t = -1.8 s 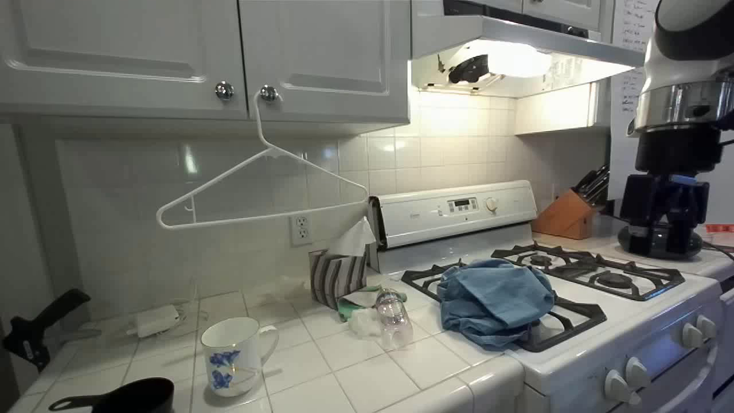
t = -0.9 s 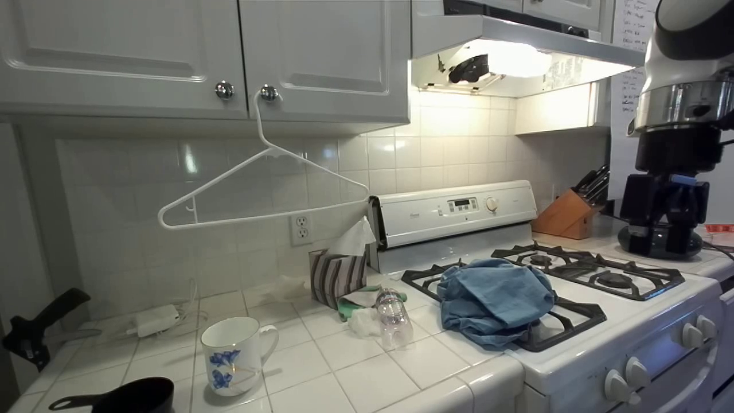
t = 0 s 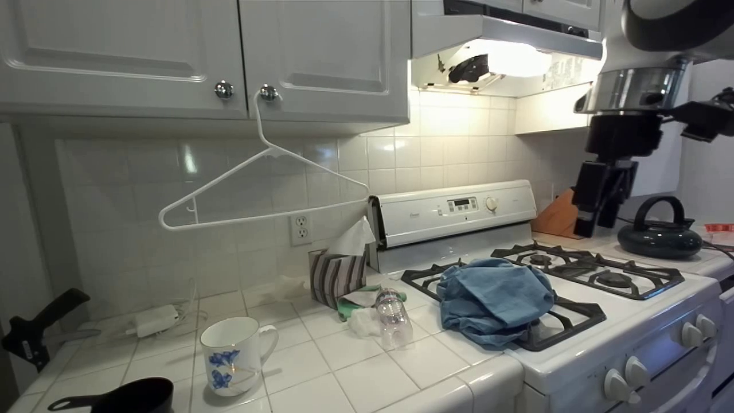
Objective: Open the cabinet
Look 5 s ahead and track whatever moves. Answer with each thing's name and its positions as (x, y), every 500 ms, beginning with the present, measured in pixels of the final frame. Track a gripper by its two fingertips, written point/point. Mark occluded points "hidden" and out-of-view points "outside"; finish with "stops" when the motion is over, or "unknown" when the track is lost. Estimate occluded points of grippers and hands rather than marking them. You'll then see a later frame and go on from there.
gripper: (605, 227)/(583, 236) (505, 194)/(493, 213) (405, 110)/(388, 132) (402, 106)/(384, 128) (387, 86)/(369, 107) (328, 54)/(313, 73) (267, 44)/(256, 65) (244, 63)/(233, 85) (229, 68)/(219, 91) (229, 78)/(219, 101) (231, 88)/(222, 111)

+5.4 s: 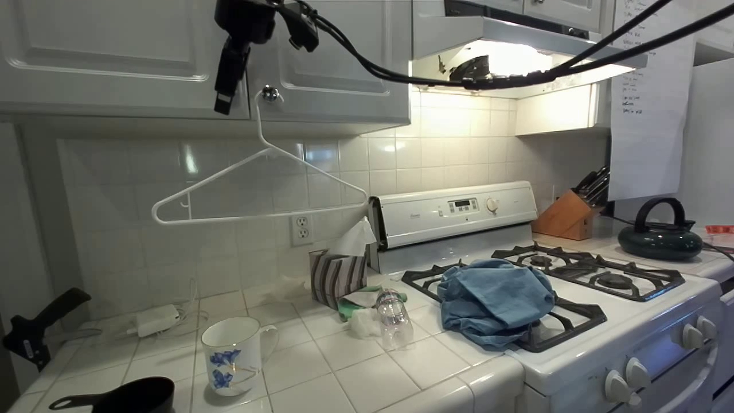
white cabinet door: (122, 57) (122, 56) (117, 54) (110, 51) (102, 49) (98, 49) (98, 49) (92, 48) (69, 45) (17, 31) hidden
gripper: (231, 87)/(223, 110) (228, 79)/(222, 101) (210, 64)/(206, 85) (188, 50)/(186, 78) (167, 40)/(167, 74) (156, 35)/(157, 72) (155, 35)/(156, 71) (148, 34)/(146, 73) (86, 10)/(63, 57) outside outside

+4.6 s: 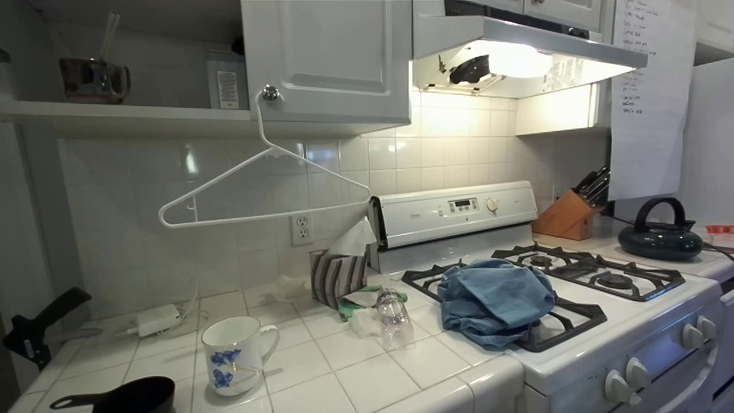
gripper: outside outside outside (164, 2)/(158, 62) (258, 3)/(239, 54) outside/(289, 41) outside/(272, 50) outside/(242, 43) (212, 12)/(230, 56) (212, 19)/(230, 61) (216, 25)/(232, 69)

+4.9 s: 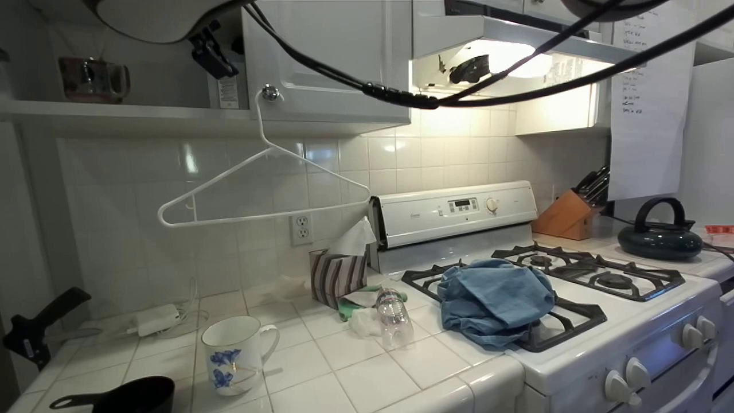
white cabinet door: (327, 60) (327, 60) (327, 60) (327, 60) (336, 59) (379, 57) (421, 54) (459, 53) (484, 54) (450, 53) (457, 53)
white plastic hanger: (267, 185) (267, 185) (267, 185) (266, 184) (282, 184) (373, 191) (464, 197) (538, 188) (586, 165) (583, 181) (501, 192)
gripper: (216, 24)/(233, 68) (215, 23)/(229, 70) (229, 19)/(238, 66) (237, 16)/(242, 63) (242, 7)/(239, 57) outside/(256, 41) outside/(344, 46) outside/(427, 52) (422, 26)/(398, 85) (376, 48)/(364, 97) (391, 23)/(381, 78)

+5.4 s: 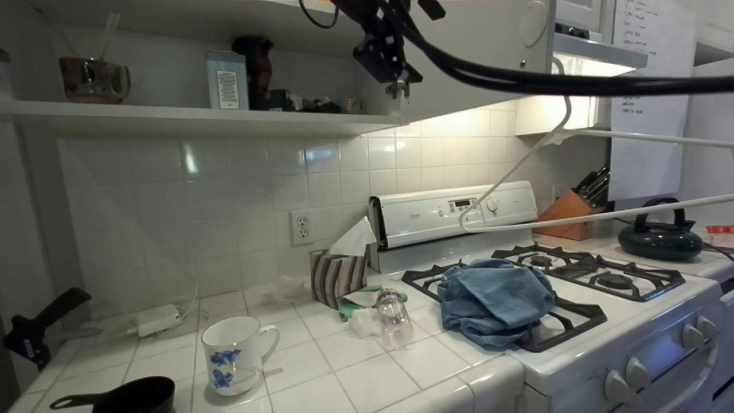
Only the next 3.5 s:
white cabinet door: (474, 54) (490, 55) stops
white plastic hanger: (602, 173) (558, 182) (605, 174) (560, 184) (596, 177) (584, 178) (572, 179) (562, 180)
gripper: (439, 15)/(417, 75) (436, 34)/(408, 85) (437, 34)/(408, 85) (383, 53)/(351, 95) (411, 113)/(372, 142) (458, 151)/(425, 185) (468, 153)/(439, 188) (466, 181)/(441, 219)

